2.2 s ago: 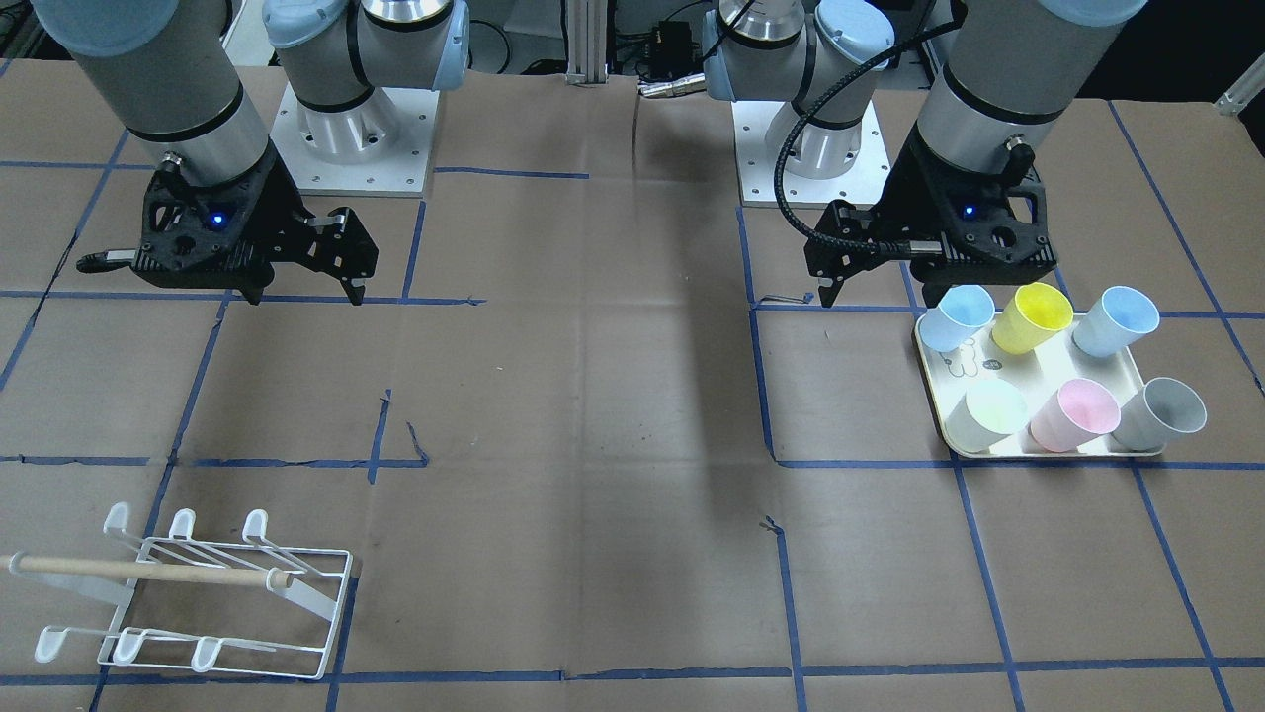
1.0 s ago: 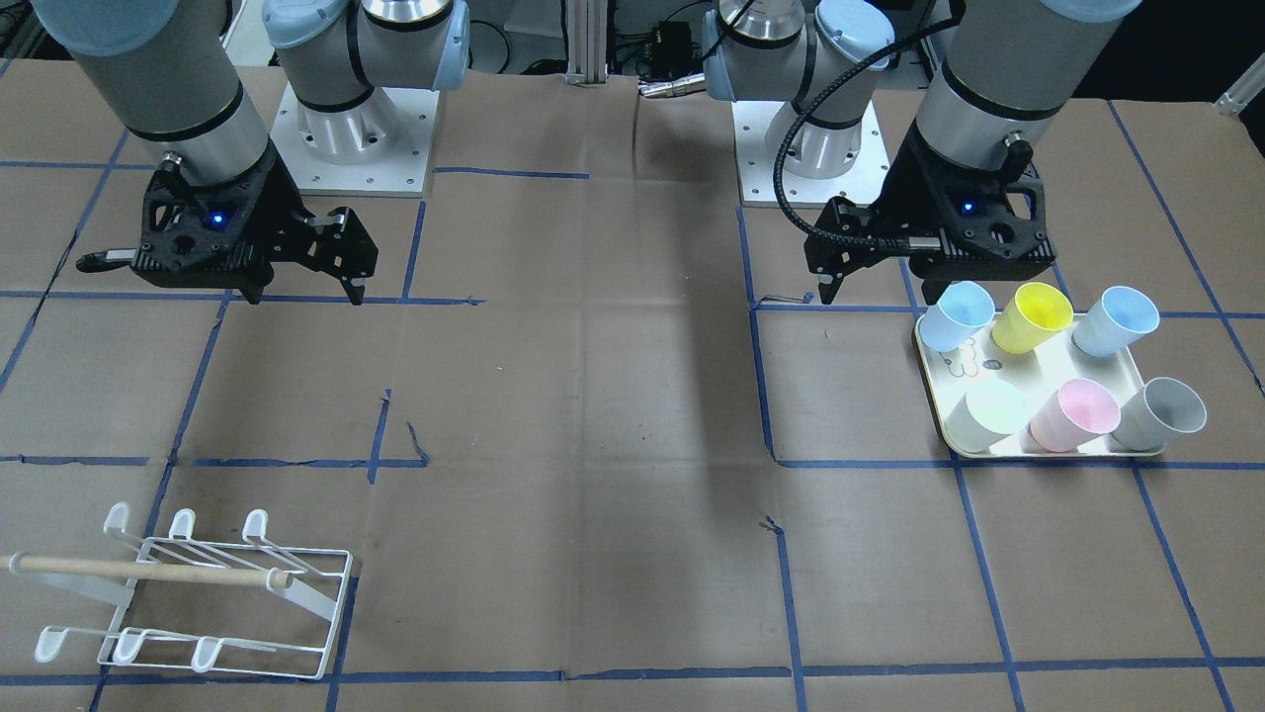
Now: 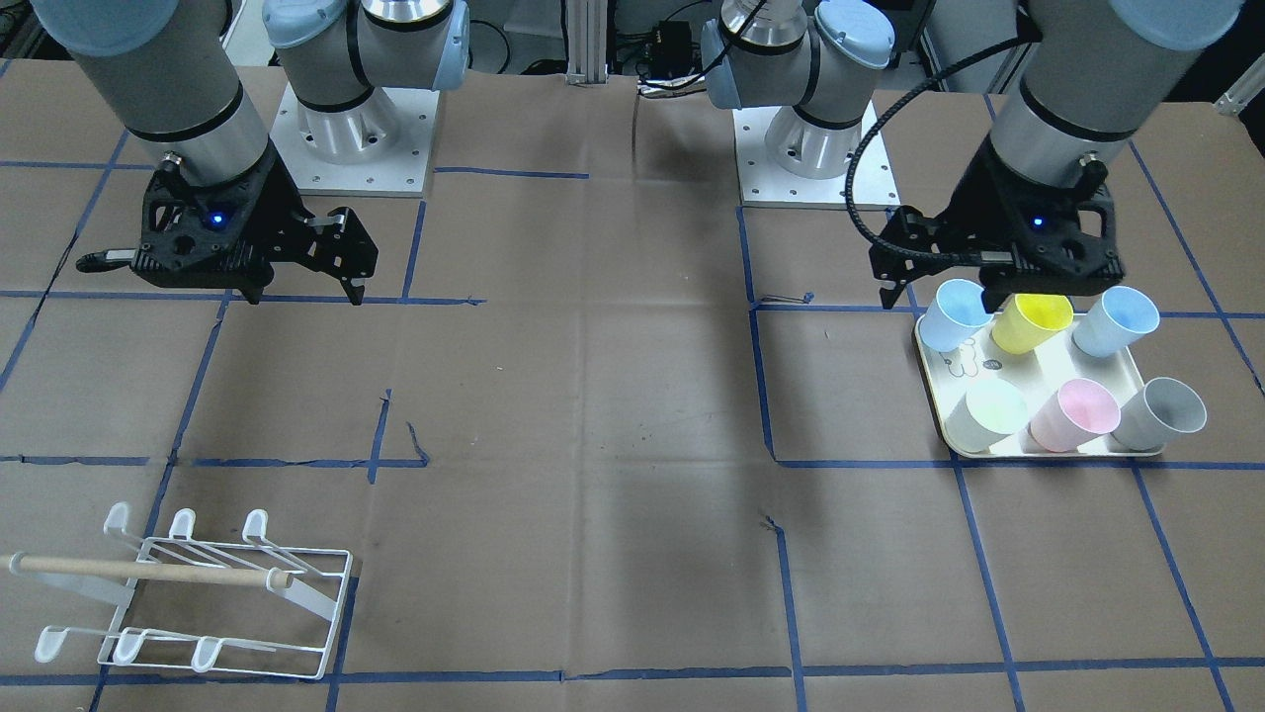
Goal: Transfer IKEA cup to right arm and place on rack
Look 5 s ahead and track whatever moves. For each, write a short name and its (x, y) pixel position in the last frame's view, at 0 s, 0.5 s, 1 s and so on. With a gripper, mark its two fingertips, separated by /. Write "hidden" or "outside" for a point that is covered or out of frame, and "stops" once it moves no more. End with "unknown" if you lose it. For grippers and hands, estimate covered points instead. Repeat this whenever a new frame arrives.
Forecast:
white plastic cup: (984, 415) (984, 415) (984, 415) (984, 415) (984, 415) (984, 415) (984, 415) (985, 411) (987, 404) (988, 398) (836, 388)
robot's left gripper: (981, 306)/(889, 303) (1079, 325)/(991, 318) (1072, 351)/(990, 344) (1024, 392)/(951, 386) (1006, 404)/(938, 401) (999, 400)/(938, 399) (971, 405)/(965, 405) (998, 388)/(996, 388) (1025, 346)/(1023, 346) (936, 376)/(934, 375) (797, 392)/(795, 390)
robot's right gripper: (356, 297)/(265, 296) (356, 295)/(263, 295) (355, 300)/(261, 300) (357, 319)/(264, 314) (397, 353)/(331, 338) (430, 359)/(387, 358) (475, 308)/(457, 326) (511, 259)/(501, 288) (516, 244)/(507, 280) stops

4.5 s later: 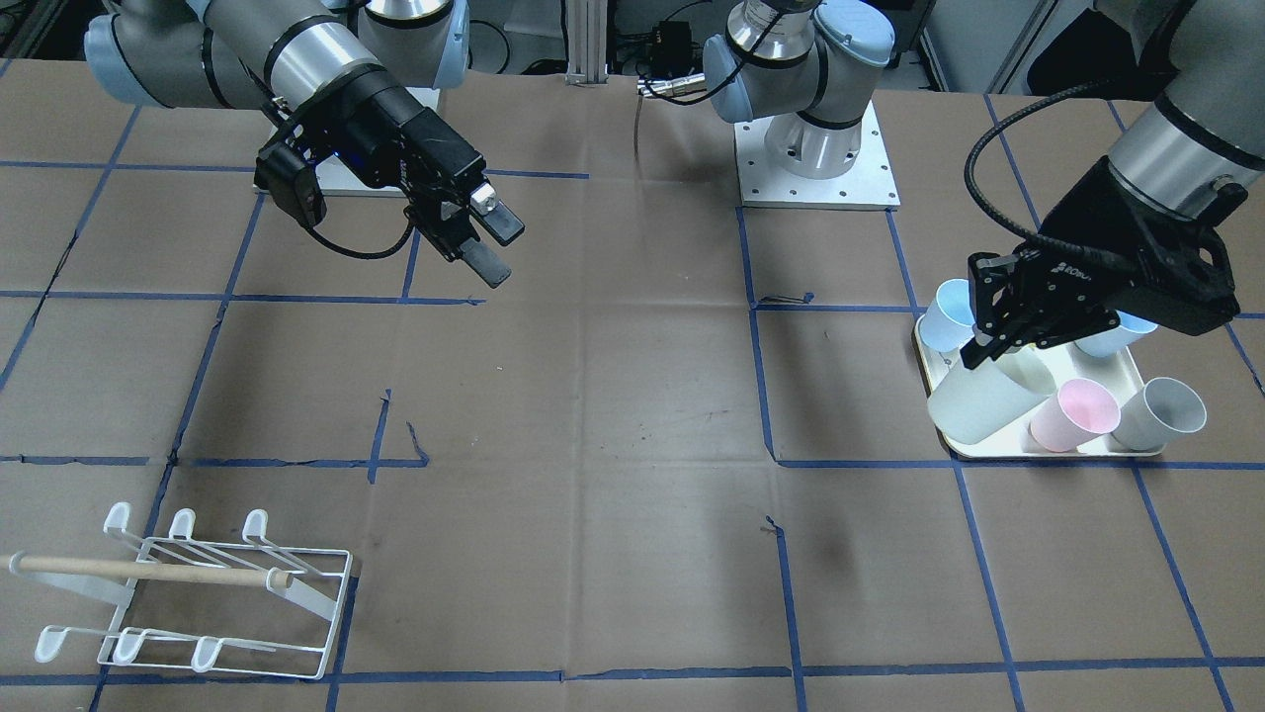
white plastic cup: (988, 398) (836, 388) (684, 379) (624, 369) (608, 359) stops
robot's left gripper: (936, 376)/(934, 375) (797, 392)/(795, 390) (656, 347)/(654, 345) (605, 314)/(603, 312) stops
robot's right gripper: (511, 237)/(502, 277) (511, 241)/(502, 279) (511, 251)/(501, 286) (488, 276)/(487, 300) (490, 304)/(493, 316) (524, 315)/(525, 321) (552, 343)/(548, 345) (573, 370)/(566, 368) (586, 377)/(576, 374) (599, 374)/(587, 370) (598, 379)/(588, 375)

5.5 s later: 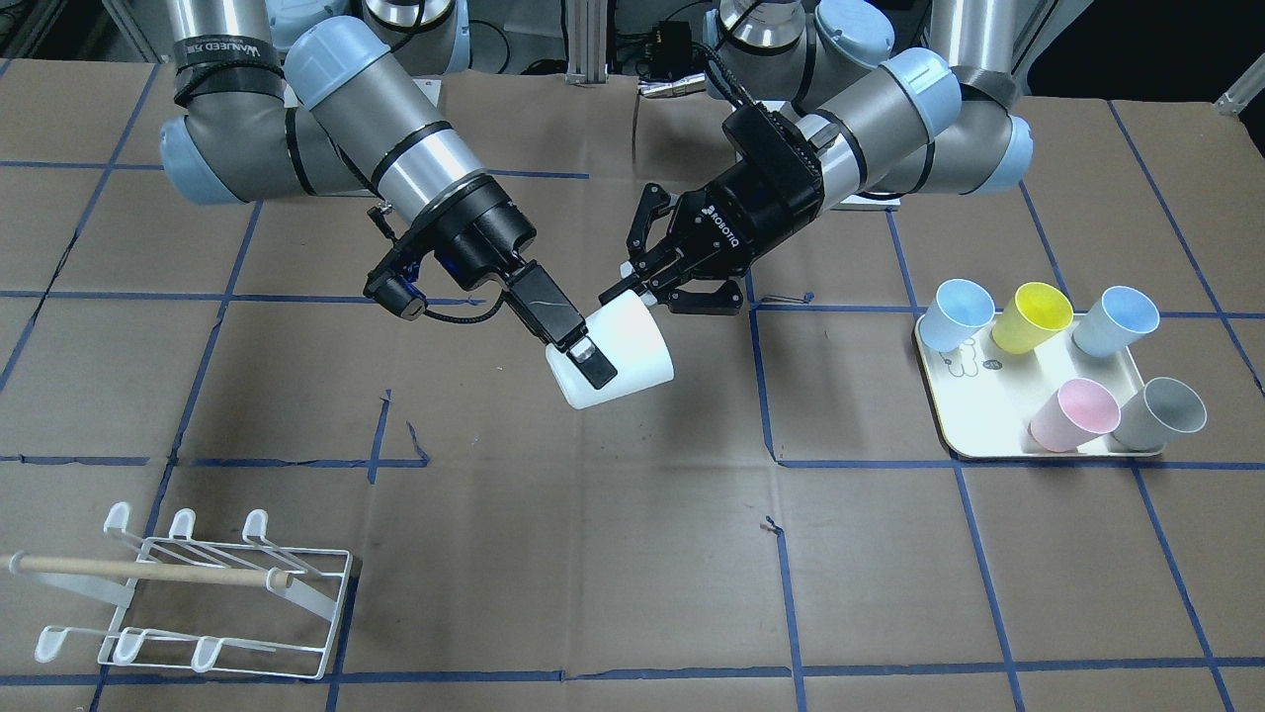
white plastic cup: (611, 352) (602, 356) (539, 385) (475, 415) (364, 484) (207, 591) (176, 624) (182, 634) (187, 645) (217, 648) (228, 654)
robot's left gripper: (605, 313)/(602, 309) (619, 329)/(599, 303) (684, 361)/(623, 290) (787, 384)/(710, 307) (919, 467)/(826, 419) (931, 433)/(841, 420) (897, 324)/(805, 322) (931, 265)/(835, 264) (1012, 256)/(921, 253) (1044, 232)/(966, 226) (1026, 259)/(957, 254)
robot's right gripper: (604, 378)/(596, 375) (604, 377)/(595, 375) (598, 381)/(590, 380) (509, 422)/(494, 429) (384, 476)/(332, 500) (251, 588)/(167, 612) (165, 683)/(72, 705) (190, 677)/(104, 697) (217, 659)/(136, 678) (237, 642)/(128, 668) (236, 642)/(126, 668)

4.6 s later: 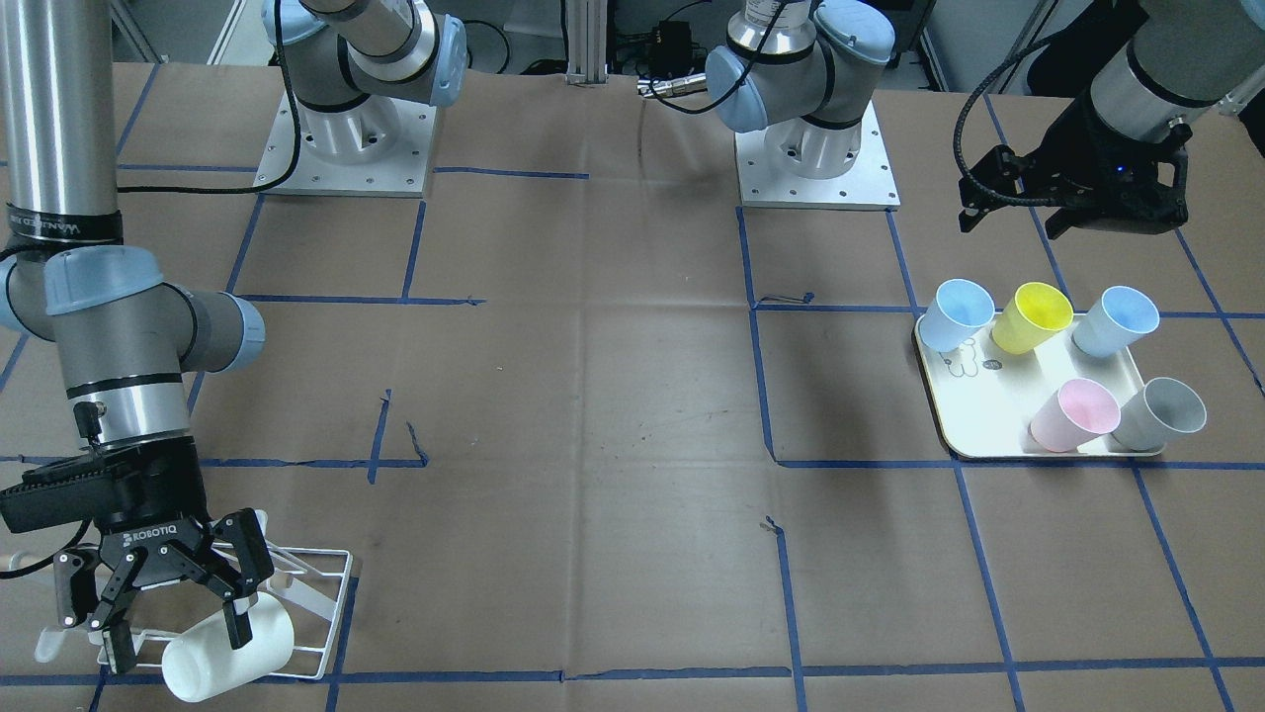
light blue plastic cup: (957, 316) (957, 316) (956, 317) (955, 318) (977, 316) (1021, 310) (1065, 305) (1040, 368) (1008, 438) (908, 430) (799, 411)
robot's left gripper: (1046, 233)/(971, 228) (1015, 272)/(947, 268) (977, 301)/(914, 297) (962, 312)/(904, 309) (945, 315)/(920, 313) (958, 314)/(956, 314) (1033, 292)/(1031, 292) (1065, 337)/(1062, 337) (993, 403)/(991, 401) (896, 411)/(894, 408) (774, 401)/(773, 398)
robot's right gripper: (237, 643)/(128, 668) (235, 641)/(123, 667) (242, 605)/(117, 638) (341, 526)/(219, 569) (394, 452)/(324, 483) (458, 402)/(424, 433) (470, 383)/(458, 417) (469, 382)/(459, 416) (465, 383)/(455, 418) (468, 402)/(457, 430) (466, 417)/(467, 436)

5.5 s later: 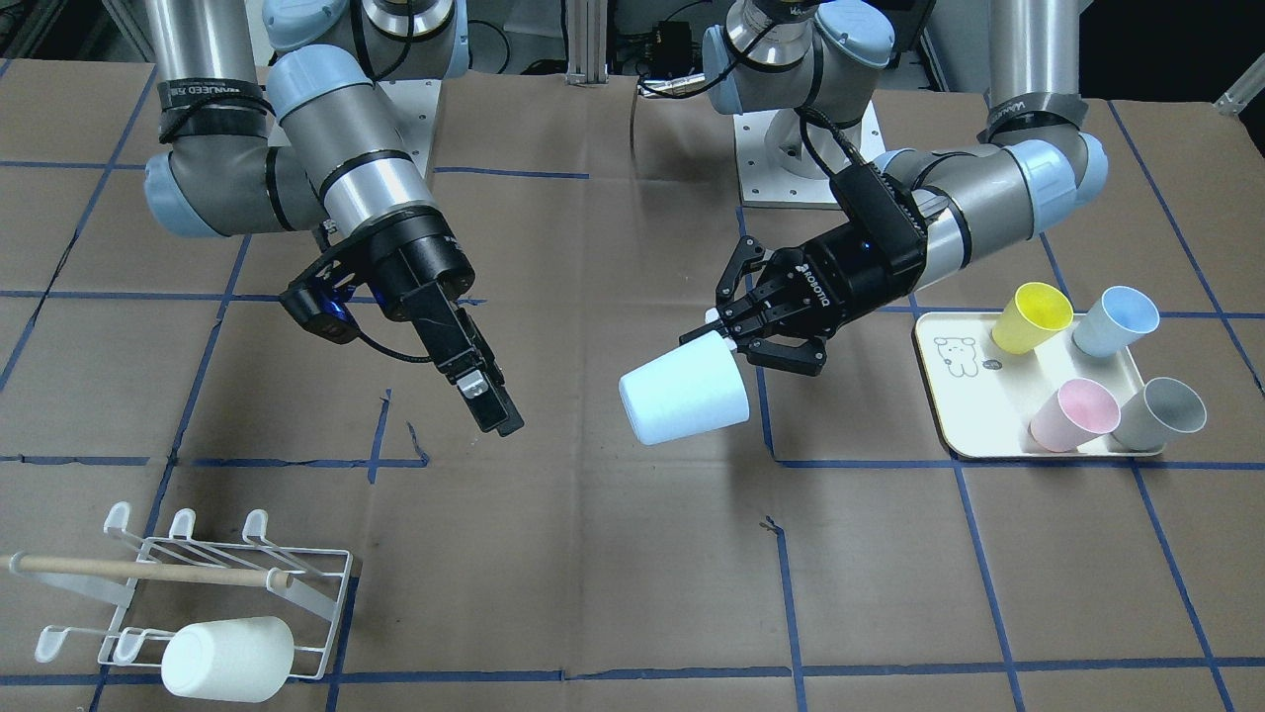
light blue plastic cup: (686, 392) (678, 385) (672, 380) (672, 380) (672, 380) (672, 380) (672, 380) (674, 381) (679, 378) (680, 380) (638, 413)
robot's left gripper: (684, 352)/(682, 350) (669, 341)/(668, 338) (669, 342)/(668, 339) (669, 342)/(668, 340) (669, 342)/(668, 340) (669, 343)/(668, 340) (669, 343)/(668, 341) (670, 344)/(668, 341) (679, 358)/(666, 334) (722, 381)/(677, 300) (820, 402)/(758, 315)
robot's right gripper: (494, 423)/(510, 428) (536, 418)/(547, 420) (562, 418)/(567, 418) (596, 409)/(597, 408) (618, 398)/(618, 397) (645, 398)/(642, 397) (653, 400)/(649, 399) (662, 405)/(657, 404) (668, 402)/(662, 401) (668, 406)/(661, 405) (631, 437)/(626, 435)

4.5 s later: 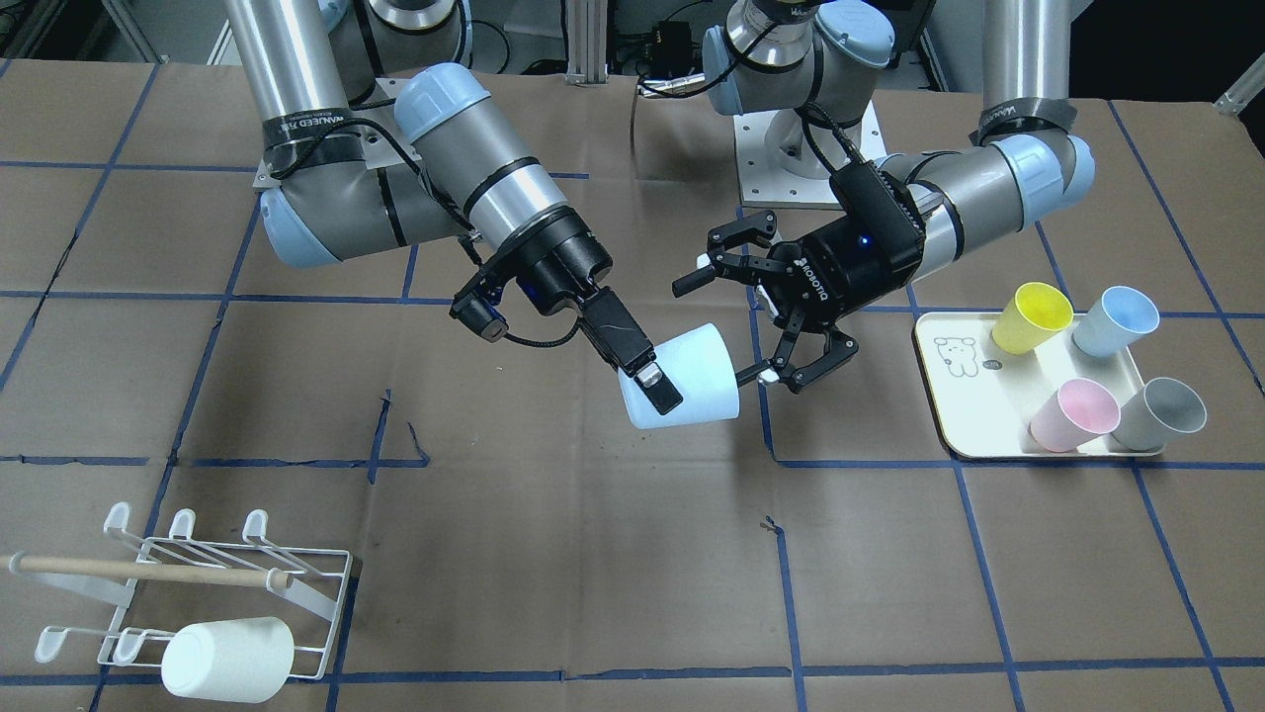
light blue plastic cup: (680, 380) (638, 413) (554, 454) (418, 495) (257, 538) (96, 580) (8, 649) (21, 668) (45, 665) (70, 662) (83, 654)
robot's left gripper: (722, 381)/(677, 300) (820, 402)/(758, 315) (923, 487)/(835, 408) (1012, 513)/(910, 478) (961, 388)/(863, 387) (940, 335)/(843, 336) (937, 322)/(840, 322) stops
robot's right gripper: (668, 406)/(661, 405) (631, 437)/(626, 435) (555, 470)/(546, 474) (435, 507)/(401, 524) (244, 556)/(183, 569) (26, 619)/outside outside outside (33, 671)/outside (50, 654)/outside (60, 647)/outside

